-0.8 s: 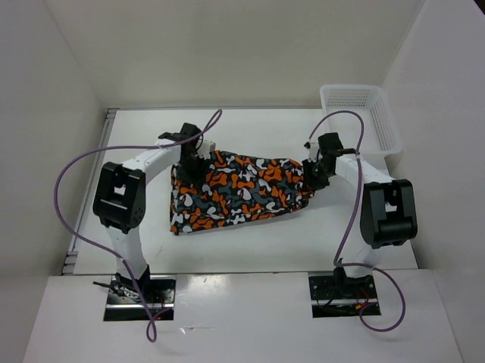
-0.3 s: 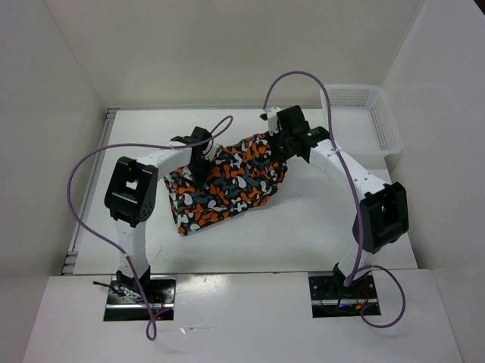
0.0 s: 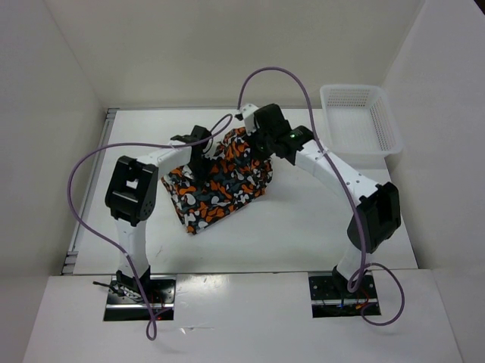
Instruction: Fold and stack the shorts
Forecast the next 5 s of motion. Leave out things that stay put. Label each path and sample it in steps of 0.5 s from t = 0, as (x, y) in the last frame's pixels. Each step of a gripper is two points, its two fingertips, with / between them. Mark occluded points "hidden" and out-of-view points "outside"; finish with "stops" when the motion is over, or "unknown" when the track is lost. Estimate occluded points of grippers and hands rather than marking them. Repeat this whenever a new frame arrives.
orange camouflage shorts: (220, 182) (217, 181) (220, 178) (224, 176) (232, 176) stops
robot's left gripper: (191, 181)/(202, 186) (176, 176)/(191, 180) (160, 185)/(175, 186) (188, 169)/(189, 170) (204, 169)/(204, 169) (199, 163)/(207, 164) (181, 142)/(197, 144) (199, 160)/(213, 163) (205, 165)/(205, 165) (203, 157)/(207, 158) (192, 140)/(212, 146)
robot's right gripper: (253, 153)/(254, 152) (251, 157)/(252, 156) (253, 155)/(254, 154) (247, 151)/(248, 150) (220, 174)/(220, 172) (190, 179)/(197, 166) (236, 188)/(241, 173) (234, 185)/(236, 179) (234, 184)/(234, 184) (234, 205)/(234, 205) (229, 169)/(230, 167)

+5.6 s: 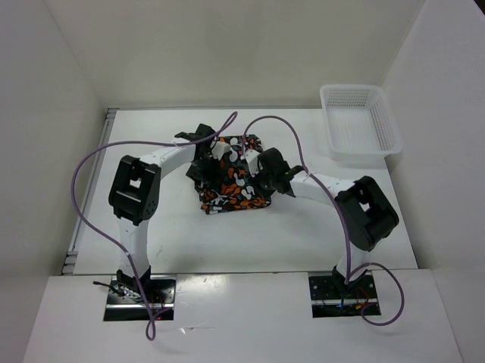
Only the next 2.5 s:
robot's left gripper: (200, 184)/(219, 192) (196, 181)/(215, 190) (158, 123)/(184, 129) (104, 154)/(131, 151) stops
robot's right gripper: (255, 193)/(257, 191) (254, 200)/(259, 196) (290, 122)/(308, 113) (363, 132)/(387, 131) (361, 161)/(385, 161) (360, 167)/(383, 168)

